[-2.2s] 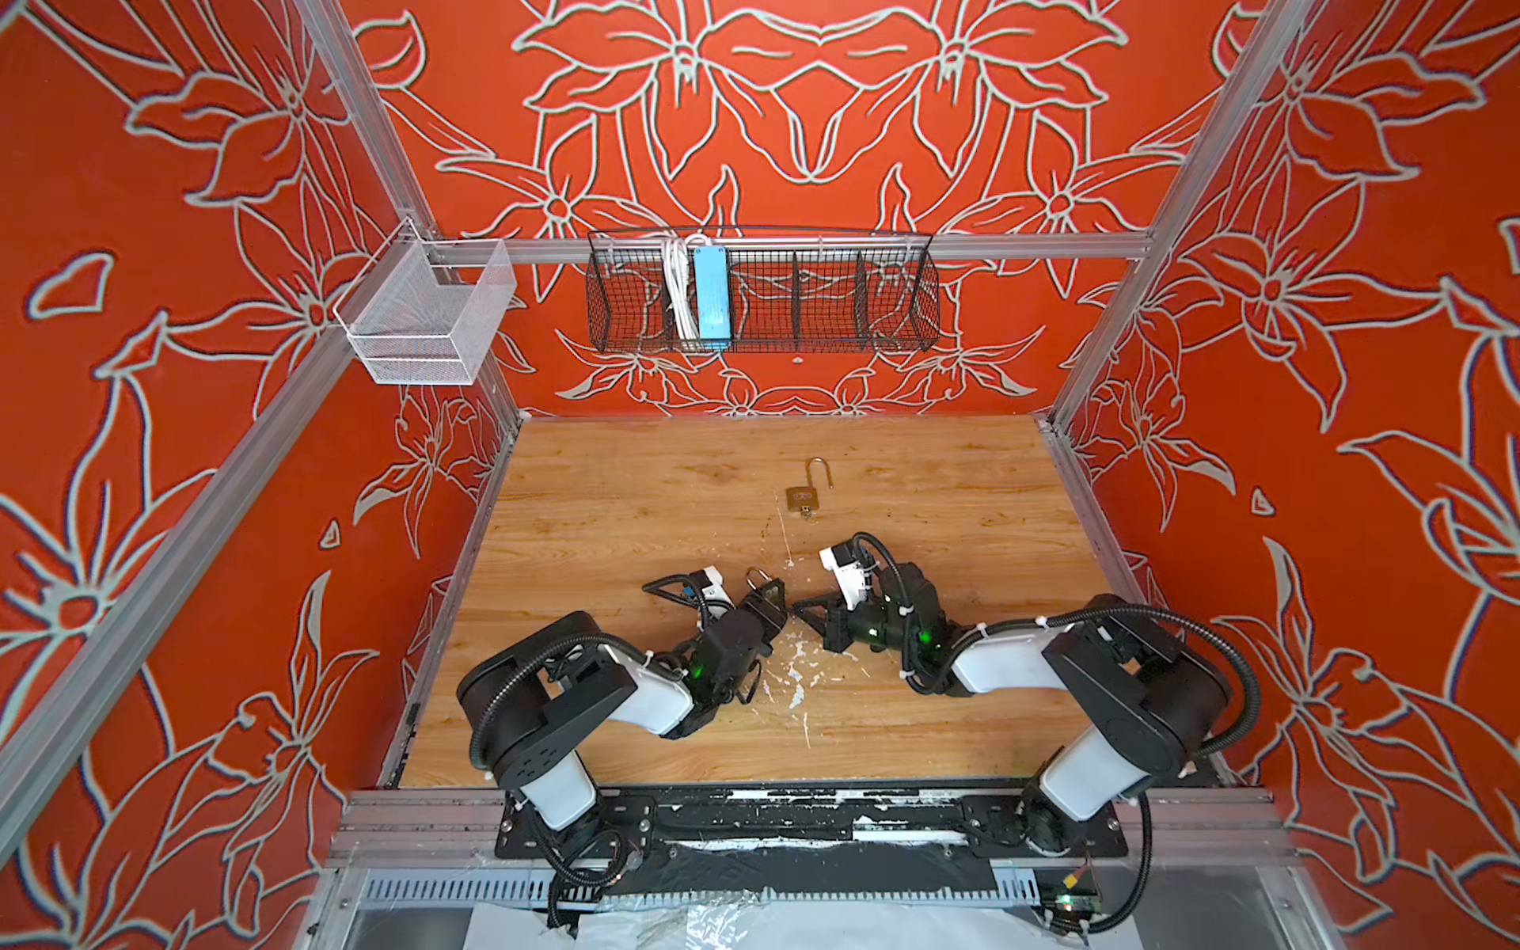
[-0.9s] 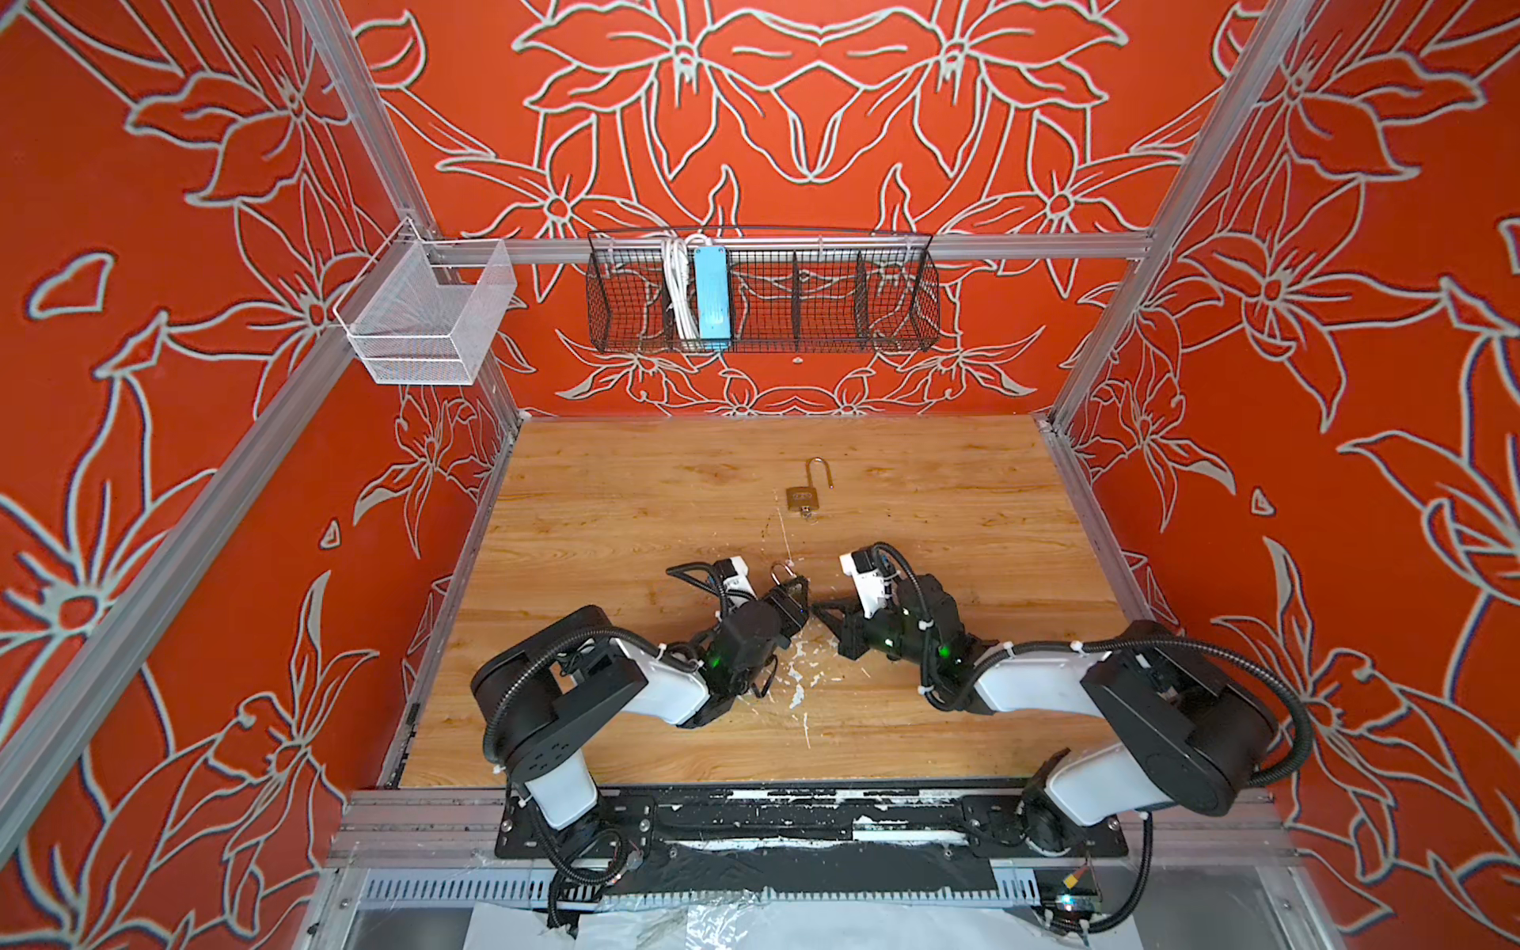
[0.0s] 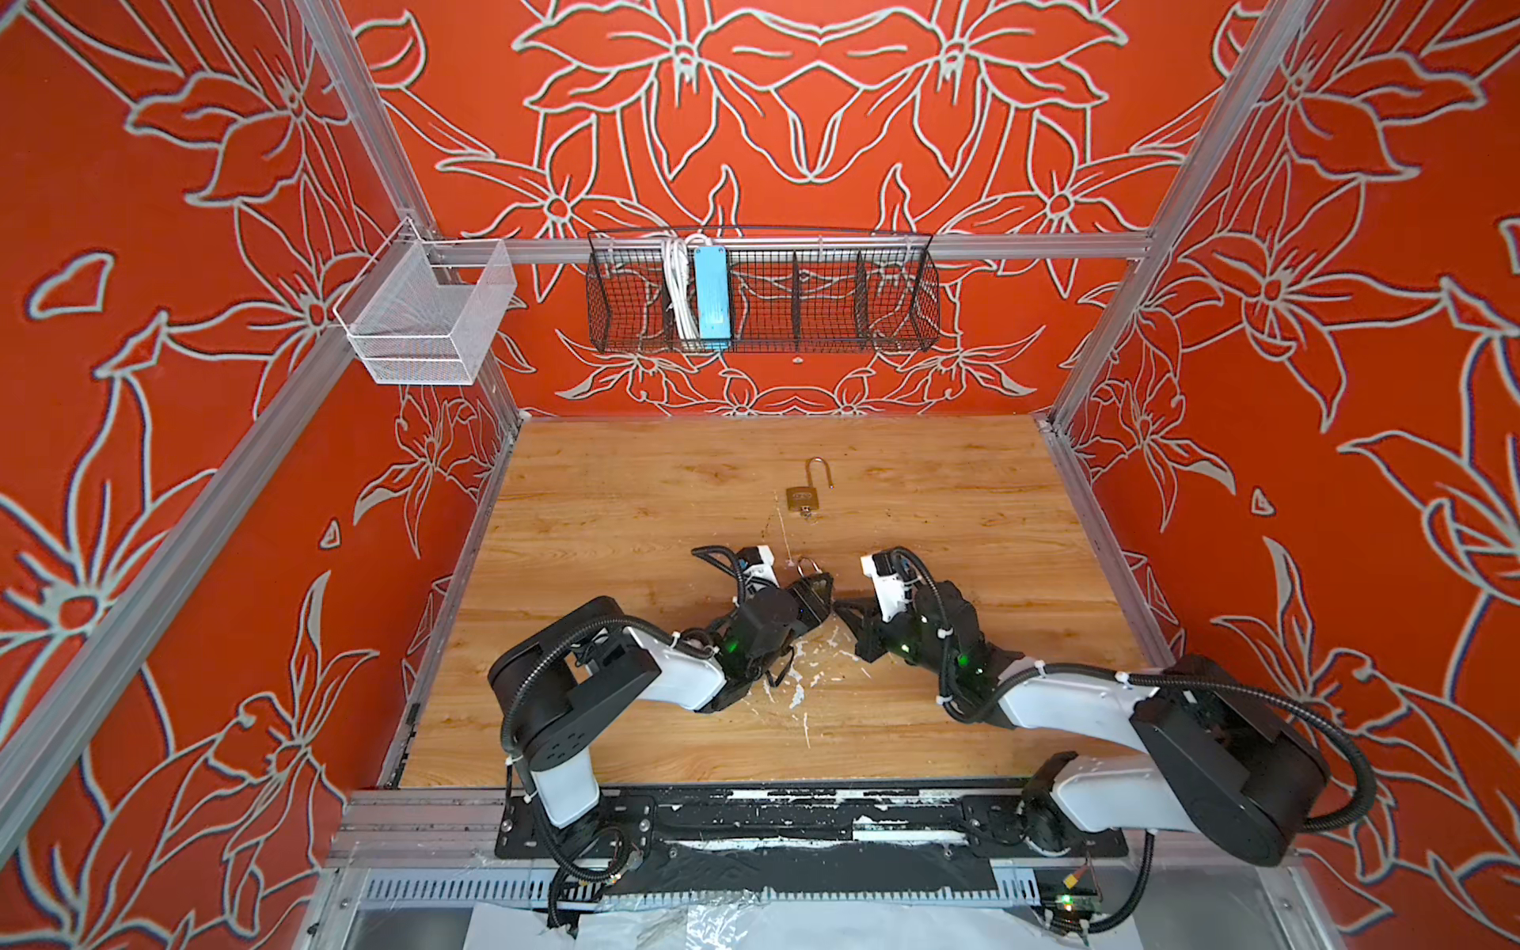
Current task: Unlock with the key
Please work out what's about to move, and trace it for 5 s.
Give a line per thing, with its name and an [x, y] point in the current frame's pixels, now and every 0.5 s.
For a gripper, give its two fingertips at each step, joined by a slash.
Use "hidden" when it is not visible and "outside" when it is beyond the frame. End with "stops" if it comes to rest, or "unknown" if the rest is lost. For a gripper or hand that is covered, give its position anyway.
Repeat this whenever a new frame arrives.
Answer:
small silver key: hidden hidden hidden hidden hidden hidden hidden [867, 625] [855, 587] [844, 580] [845, 574]
robot's left gripper: [815, 591]/[831, 581] [823, 605]/[842, 597] [791, 562]/[818, 560] [746, 602]/[771, 601] [752, 610]/[789, 608] [747, 599]/[802, 597] [752, 587]/[806, 587] [771, 588]/[823, 598] [794, 587]/[823, 613] [819, 595]/[833, 608] [826, 593]/[837, 604]
robot's right gripper: [834, 605]/[835, 604] [842, 586]/[846, 584] [852, 551]/[886, 548] [868, 582]/[901, 581] [872, 618]/[895, 616] [877, 626]/[891, 624] [877, 631]/[883, 630] [872, 613]/[873, 613] [854, 549]/[855, 549] [850, 573]/[850, 573] [852, 568]/[853, 567]

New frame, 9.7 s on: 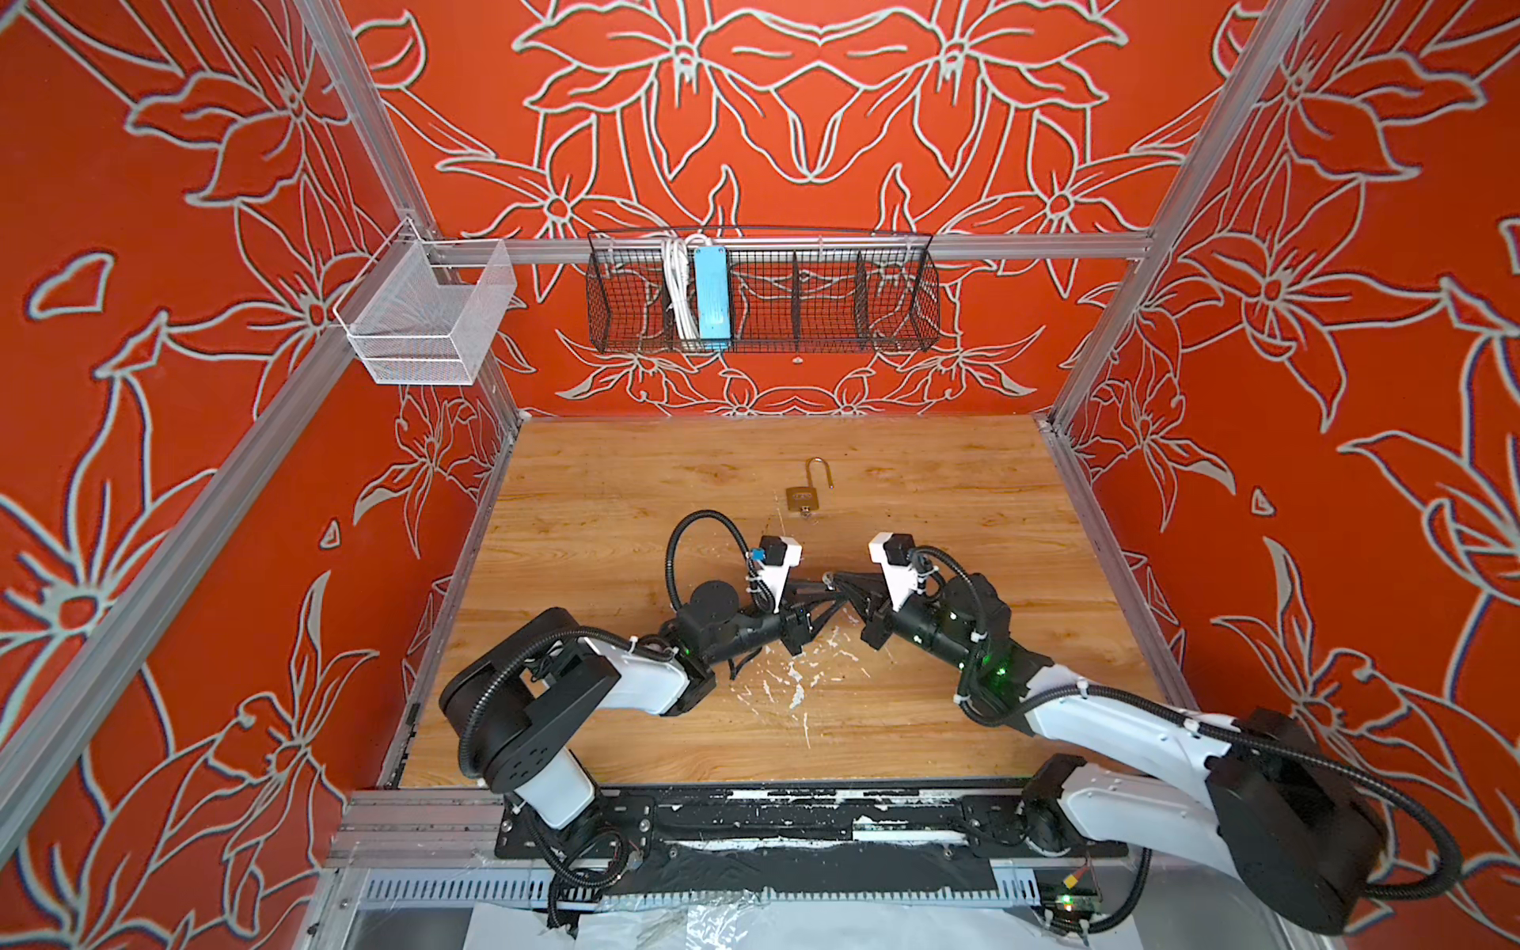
robot's left gripper: [836, 588]/[845, 598] [837, 590]/[845, 598] [834, 591]/[835, 591] [830, 573]/[831, 573] [804, 559]/[805, 560] [795, 584]/[795, 585] [800, 622]/[801, 623] [811, 648]/[812, 649] stops
robot's right gripper: [833, 579]/[834, 578] [832, 579]/[832, 578] [833, 577]/[833, 577] [836, 575]/[847, 564] [929, 562]/[968, 557] [912, 601]/[962, 582] [870, 640]/[902, 600] [858, 655]/[871, 619] [851, 658]/[859, 628] [844, 654]/[848, 634] [839, 647]/[843, 630]

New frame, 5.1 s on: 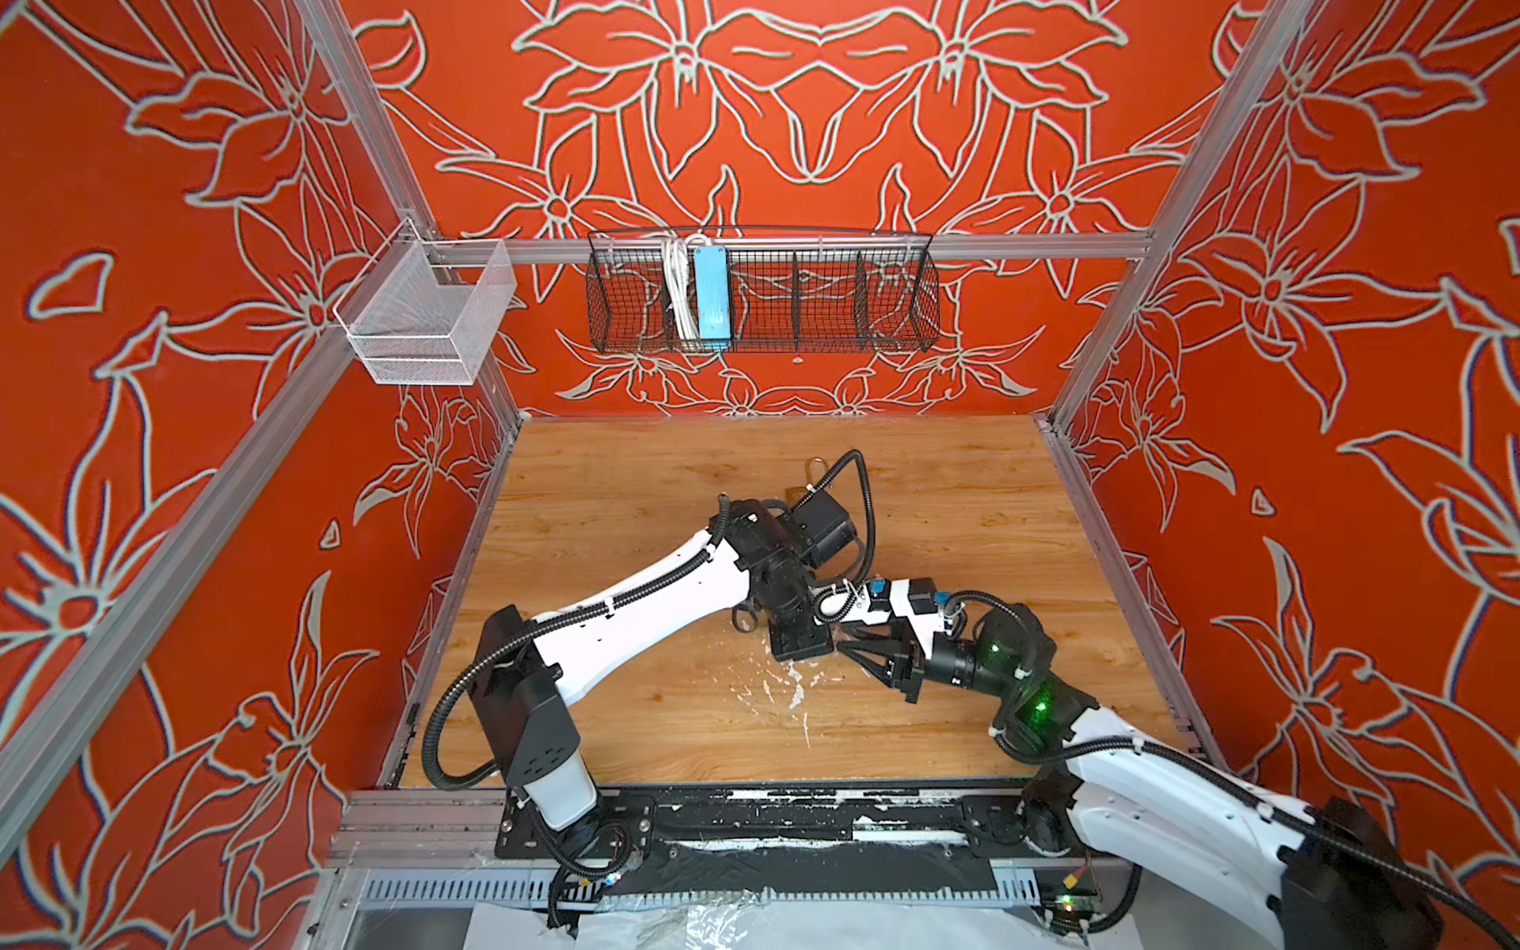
small silver key: hidden hidden hidden hidden hidden hidden hidden [826, 632] [836, 623] [853, 613] [854, 615]
robot's left gripper: [819, 651]/[819, 652] [814, 641]/[814, 642] [814, 647]/[814, 648] [820, 649]/[820, 650] [821, 650]/[821, 651] [821, 652]/[821, 653] [822, 652]/[822, 652] [820, 639]/[821, 640] [796, 595]/[802, 613] [732, 586]/[780, 611] [723, 602]/[778, 594]
robot's right gripper: [838, 646]/[842, 629] [834, 647]/[838, 626] [841, 645]/[846, 625] [838, 646]/[842, 629] [836, 648]/[841, 628] [836, 647]/[841, 627] [837, 642]/[838, 638] [837, 636]/[837, 634] [842, 629]/[843, 628] [861, 616]/[861, 614] [862, 618]/[863, 616]

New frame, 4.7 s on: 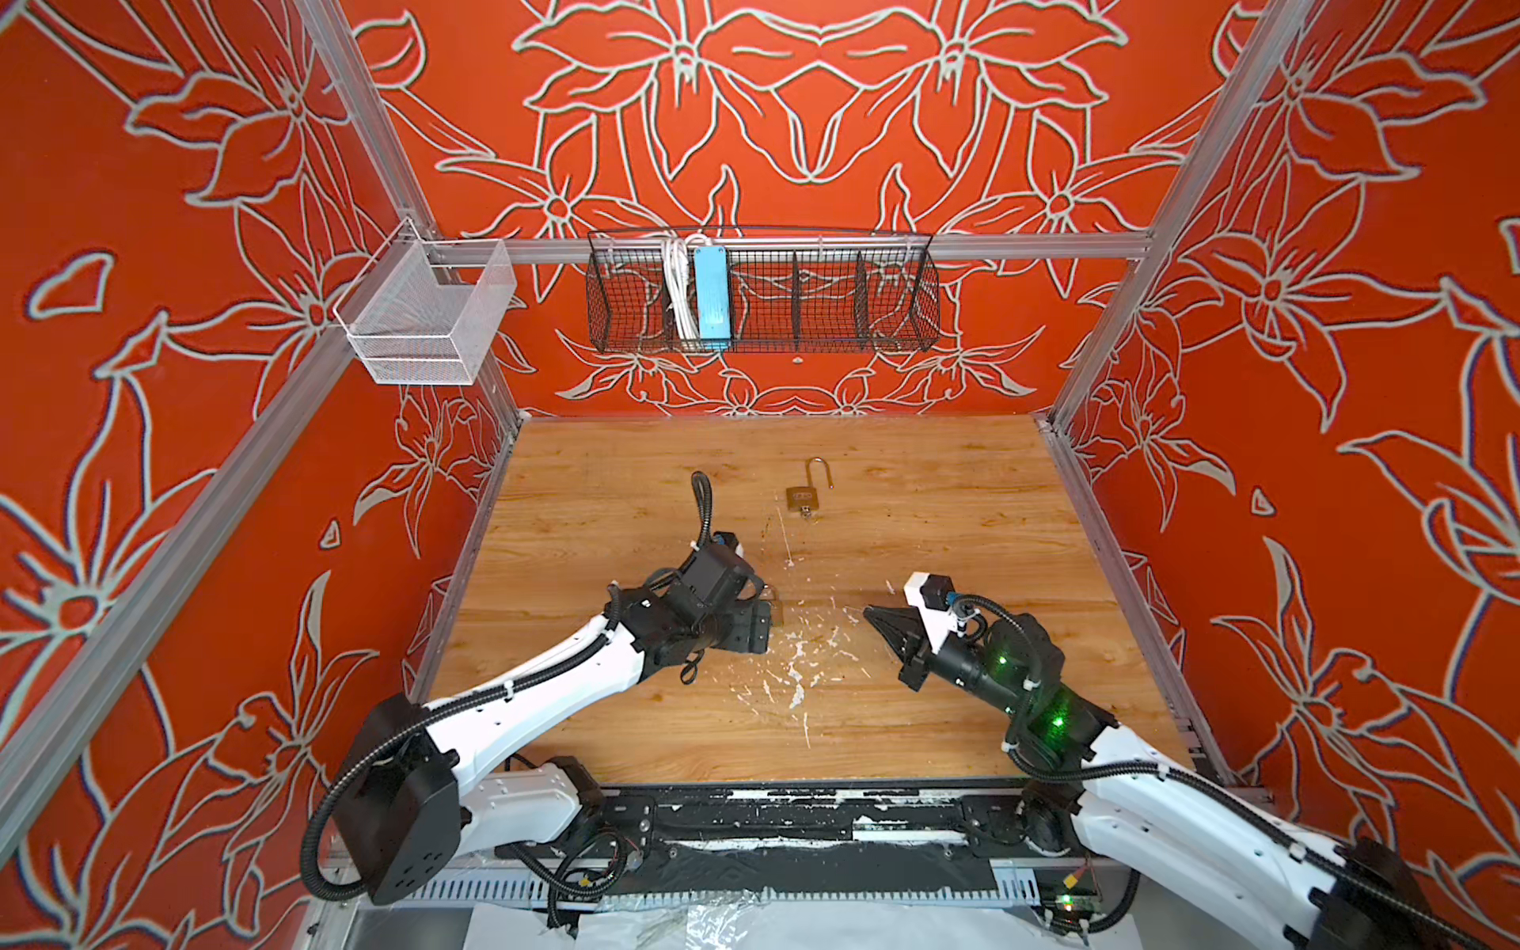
brass padlock: [760, 610] [760, 610] [760, 610] [759, 612] [758, 615] [761, 615] [763, 608] [765, 591] [740, 587] [725, 581] [726, 588]
small silver key: [860, 610] [851, 619] [841, 627] [838, 630] [842, 627] [838, 629] [833, 633] [826, 641] [787, 647] [750, 641] [726, 635]
robot's left gripper: [712, 611]/[767, 618] [733, 615]/[785, 603] [736, 612]/[781, 598] [738, 622]/[773, 612] [740, 620]/[777, 614] [745, 620]/[782, 620] [750, 624]/[774, 622] [754, 598]/[779, 595] [735, 595]/[759, 580] [716, 593]/[739, 573] [727, 599]/[750, 582]
robot's right gripper: [865, 613]/[866, 611] [851, 629]/[852, 627] [835, 644]/[836, 642] [836, 639]/[837, 637] [843, 635]/[845, 633] [841, 637]/[842, 636] [841, 637]/[843, 635] [831, 649]/[832, 647] [790, 653]/[791, 652] [751, 653]/[752, 652] [734, 646]/[734, 645]

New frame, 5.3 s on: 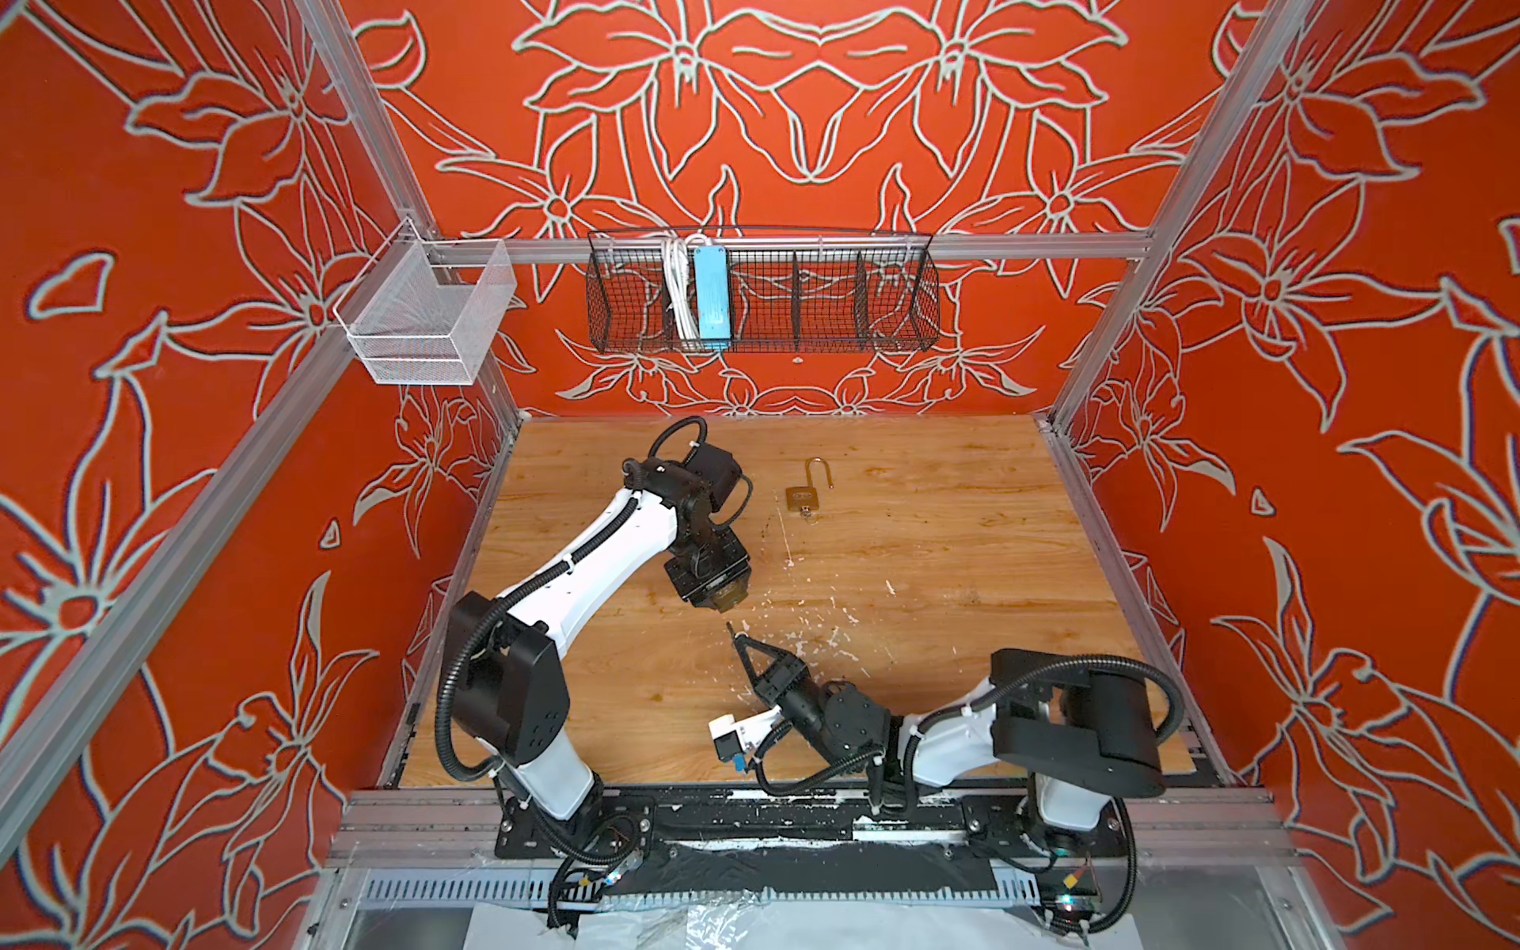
brass padlock: [724, 589] [734, 584] [732, 587] [732, 587] [732, 587] [732, 587] [732, 586] [732, 581] [736, 575] [741, 567] [750, 559]
small silver key: [732, 629] [736, 613] [743, 606] [743, 606] [742, 609] [741, 610] [741, 609] [739, 603] [740, 597] [746, 589] [755, 580]
robot's left gripper: [718, 603]/[743, 587] [726, 595]/[753, 582] [722, 598]/[749, 586] [719, 598]/[747, 586] [720, 598]/[747, 586] [719, 597]/[747, 586] [720, 597]/[747, 586] [720, 593]/[748, 582] [722, 583]/[749, 575] [727, 579]/[755, 571] [737, 568]/[765, 563]
robot's right gripper: [739, 640]/[738, 640] [746, 624]/[746, 624] [752, 616]/[751, 615] [751, 616]/[751, 616] [749, 621]/[749, 621] [748, 620]/[748, 619] [747, 618]/[747, 617] [746, 611]/[746, 611] [747, 602]/[747, 602] [752, 596]/[752, 595] [761, 587]/[761, 586]

